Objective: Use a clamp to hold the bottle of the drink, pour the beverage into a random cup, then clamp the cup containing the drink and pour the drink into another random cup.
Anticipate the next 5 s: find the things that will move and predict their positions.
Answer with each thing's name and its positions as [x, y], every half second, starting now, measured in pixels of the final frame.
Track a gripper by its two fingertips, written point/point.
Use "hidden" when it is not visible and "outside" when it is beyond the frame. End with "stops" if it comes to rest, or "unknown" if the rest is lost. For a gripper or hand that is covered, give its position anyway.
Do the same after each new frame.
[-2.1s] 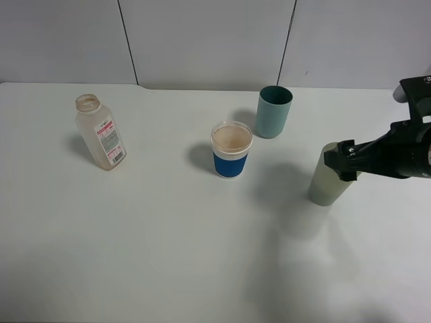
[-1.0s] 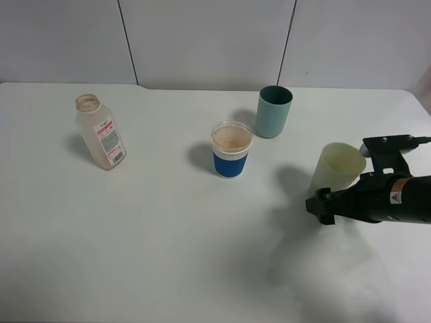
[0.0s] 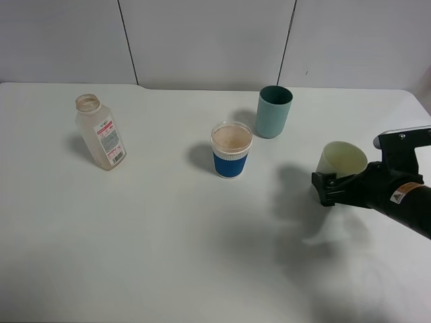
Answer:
pale green cup: [337, 172] [337, 172] [337, 172] [337, 172] [337, 172] [336, 172] [332, 171] [330, 170] [341, 156] [365, 121] [376, 69]
black robot gripper: [315, 179]/[346, 174] [310, 181]/[347, 173] [306, 182]/[348, 172] [304, 183]/[349, 171] [306, 182]/[350, 171] [302, 186]/[347, 172] [305, 184]/[342, 172] [308, 184]/[339, 172] [315, 170]/[348, 160] [332, 135]/[364, 130] [342, 81]/[369, 72]

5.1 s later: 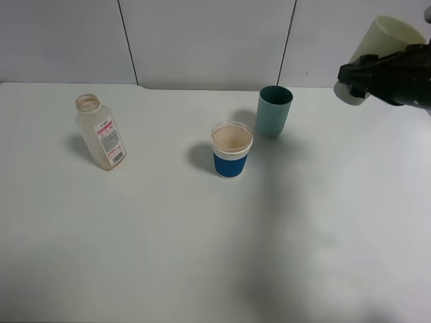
pale green cup: [378, 60] [376, 63] [366, 61] [337, 55] [325, 60] [316, 60] [310, 59] [308, 57] [306, 55] stops
black robot gripper: [343, 72]/[370, 61] [344, 71]/[369, 60] [336, 69]/[360, 57] [307, 66]/[333, 54] [298, 76]/[323, 61] [290, 82]/[316, 63] [290, 87]/[315, 64] [292, 88]/[315, 62] [296, 90]/[316, 60] [300, 90]/[317, 59] [305, 90]/[319, 57]

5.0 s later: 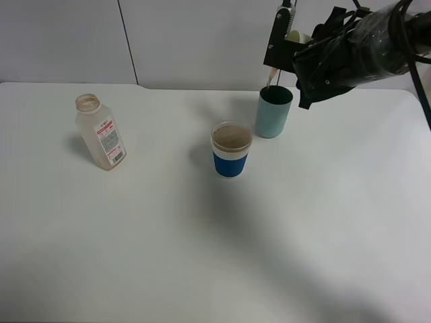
pale green cup: [306, 53] [307, 52] [309, 52] [311, 51] [311, 51] [309, 53] [309, 53] [318, 42] [327, 31] [334, 14] [275, 26]
black robot gripper: [304, 90]/[319, 57] [308, 89]/[320, 56] [311, 88]/[322, 55] [315, 87]/[324, 54] [318, 87]/[325, 53] [321, 86]/[325, 53] [322, 82]/[325, 51] [315, 67]/[327, 41] [309, 52]/[329, 32] [304, 31]/[330, 15] [253, 37]/[282, 18]

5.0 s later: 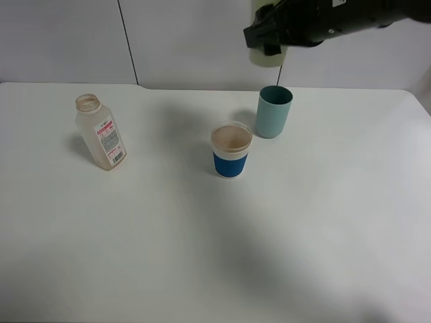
pale green cup: [270, 27] [287, 64] [304, 88] [321, 112] [337, 137] [331, 145] [330, 150] stops
black robot gripper: [249, 38]/[277, 19] [261, 84]/[292, 72] [278, 106]/[310, 95] [296, 127]/[328, 117] [313, 148]/[345, 140] [306, 154]/[339, 147] [306, 157]/[339, 151] [305, 157]/[339, 151] [301, 149]/[342, 143] [298, 142]/[344, 137] outside

